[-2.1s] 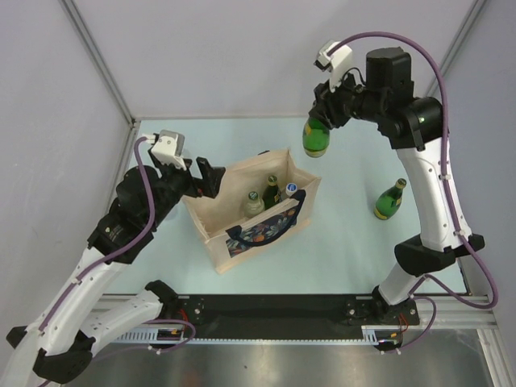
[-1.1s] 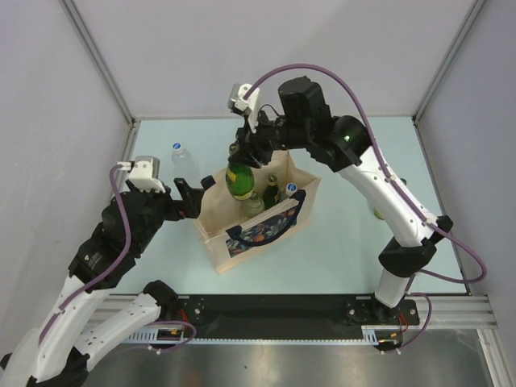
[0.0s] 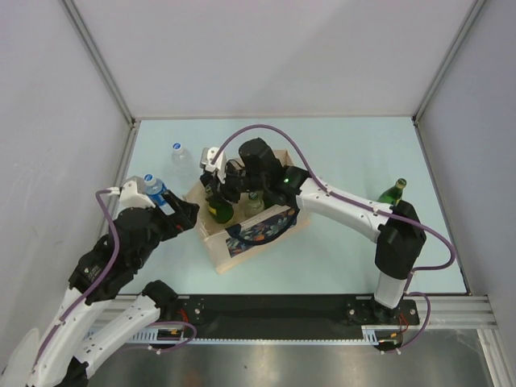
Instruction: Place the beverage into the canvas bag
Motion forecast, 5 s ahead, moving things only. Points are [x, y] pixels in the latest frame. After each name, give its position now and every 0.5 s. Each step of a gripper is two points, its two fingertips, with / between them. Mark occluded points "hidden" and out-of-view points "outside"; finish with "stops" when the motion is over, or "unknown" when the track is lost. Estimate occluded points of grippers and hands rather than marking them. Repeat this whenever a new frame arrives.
green glass bottle: [218, 206] [226, 207] [232, 208] [233, 211] [235, 214] stops
robot's left gripper: [171, 216]/[197, 205] [175, 217]/[200, 207] [177, 217]/[203, 207] [176, 209]/[203, 201] [175, 206]/[202, 198] [173, 188]/[202, 182] [174, 173]/[205, 169] [175, 157]/[207, 153] [162, 145]/[192, 136] [169, 148]/[195, 141] [169, 154]/[186, 149]
robot's right gripper: [206, 198]/[208, 189] [215, 201]/[216, 192] [222, 194]/[224, 186] [225, 201]/[226, 193] [226, 206]/[229, 189] [225, 193]/[225, 168] [270, 174]/[274, 147] [319, 163]/[332, 137] [329, 164]/[343, 142] [325, 166]/[338, 147] [325, 166]/[337, 147]

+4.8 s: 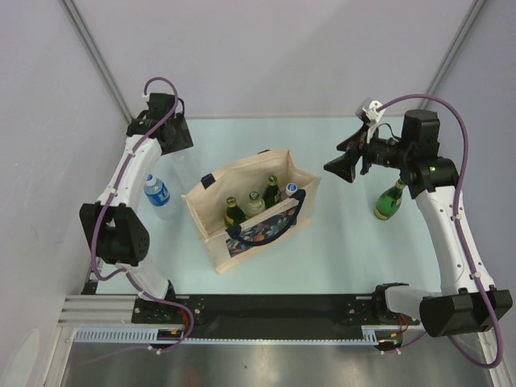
clear plastic bottle: [185, 165] [185, 165] [185, 165] [185, 165] [188, 151] [193, 145] [198, 163] [205, 182] [205, 188] [203, 193] [204, 201]
robot's left gripper: [166, 152]/[186, 146] [173, 153]/[183, 150] [174, 153]/[184, 151] [176, 153]/[183, 152] [168, 140]/[177, 138] [165, 136]/[173, 134] [164, 146]/[173, 145] [175, 165]/[182, 164] [176, 168]/[183, 168] [177, 172]/[185, 172] [181, 178]/[189, 178]
robot's right gripper: [325, 166]/[337, 147] [325, 167]/[337, 149] [326, 169]/[338, 151] [321, 173]/[331, 151] [307, 194]/[310, 167] [278, 230]/[270, 202] [262, 244]/[254, 228] [256, 253]/[253, 248] [249, 234]/[240, 215] [242, 232]/[242, 232] [240, 245]/[240, 245]

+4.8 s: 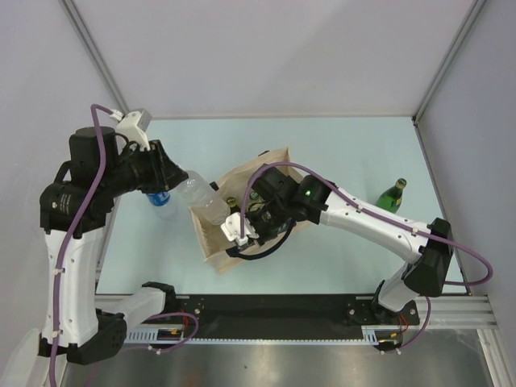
clear plastic bottle: [202, 197] [207, 210] [211, 218] hidden hidden hidden hidden [214, 224] stops
robot's left gripper: [178, 175]/[186, 174] [189, 187]/[197, 187] [202, 196]/[211, 197] [211, 197]/[220, 200] [210, 210]/[218, 213] [200, 204]/[218, 208] [181, 173]/[213, 175] [170, 176]/[201, 175] [173, 175]/[205, 176] [172, 179]/[203, 179] [173, 180]/[204, 181]
robot's right gripper: [242, 246]/[242, 246] [239, 240]/[239, 240] [239, 234]/[239, 234] [242, 230]/[242, 230] [244, 229]/[244, 229] [252, 229]/[248, 216] [280, 188]/[281, 171] [377, 155]/[391, 150] [389, 176]/[405, 177] [389, 179]/[406, 178] [389, 185]/[405, 184]

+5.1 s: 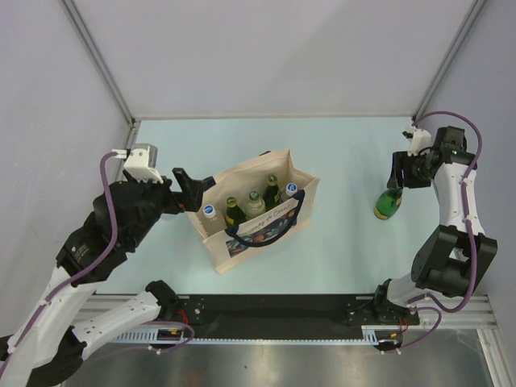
green glass bottle: [389, 201] [389, 201] [389, 201] [380, 172] [345, 145] [295, 157] [278, 172] [271, 179] [273, 189] [272, 191] [266, 203]
robot's left gripper: [173, 180]/[204, 181] [171, 183]/[202, 184] [171, 185]/[203, 185] [186, 192]/[215, 193] [222, 198]/[242, 218] [242, 224]/[249, 235] [247, 245]/[247, 246] [249, 251]/[249, 251] [249, 257]/[249, 257] [253, 267]/[253, 267] [256, 266]/[257, 266]
robot's right gripper: [388, 186]/[403, 184] [391, 186]/[401, 184] [394, 185]/[400, 184] [386, 164]/[393, 161] [354, 116]/[361, 108] [297, 139]/[301, 131] [278, 155]/[280, 147] [269, 159]/[271, 151] [270, 170]/[271, 163] [269, 174]/[269, 166] [260, 187]/[260, 179]

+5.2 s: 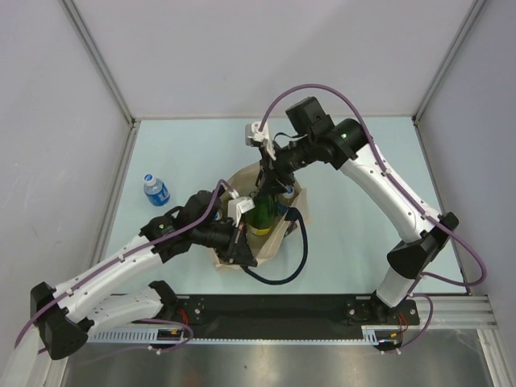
canvas bag: [258, 216] [256, 215] [255, 213] [253, 211] [252, 210] stops
robot's left gripper: [256, 264]/[257, 264] [254, 258]/[254, 258] [251, 256]/[251, 256] [247, 234]/[247, 234] [244, 233]/[249, 236] [210, 186]/[235, 192] [155, 172]/[184, 159] [135, 186]/[159, 167] [138, 186]/[156, 172] [144, 190]/[158, 180] [144, 187]/[157, 180]
robot's right gripper: [257, 194]/[256, 186] [254, 214]/[254, 207] [257, 215]/[257, 207] [259, 218]/[260, 210] [263, 222]/[263, 209] [259, 206]/[258, 187] [264, 218]/[260, 199] [265, 225]/[260, 206] stops

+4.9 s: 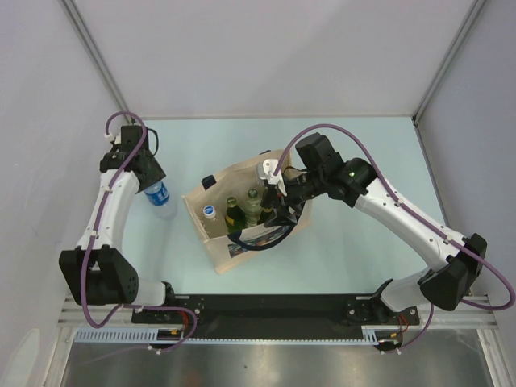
blue-label water bottle: [160, 197] [160, 197] [161, 191] [166, 176] [176, 167] [195, 172] [222, 200] [237, 209] [246, 219] [247, 227] [247, 227]
robot's left gripper: [144, 187]/[157, 180] [145, 186]/[156, 179] [148, 182]/[157, 178] [141, 162]/[151, 158] [144, 148]/[153, 146] [162, 147]/[170, 146] [196, 174]/[203, 173] [219, 183]/[227, 183] [241, 195]/[249, 198] [243, 210]/[250, 214] [235, 205]/[251, 213]
robot's right gripper: [264, 225]/[261, 207] [265, 226]/[261, 208] [265, 227]/[261, 208] [273, 241]/[264, 222] [268, 237]/[266, 233] [266, 239]/[266, 239] [272, 261]/[272, 261] [271, 265]/[271, 265] [270, 254]/[270, 254] [271, 245]/[271, 245] [269, 233]/[269, 233]

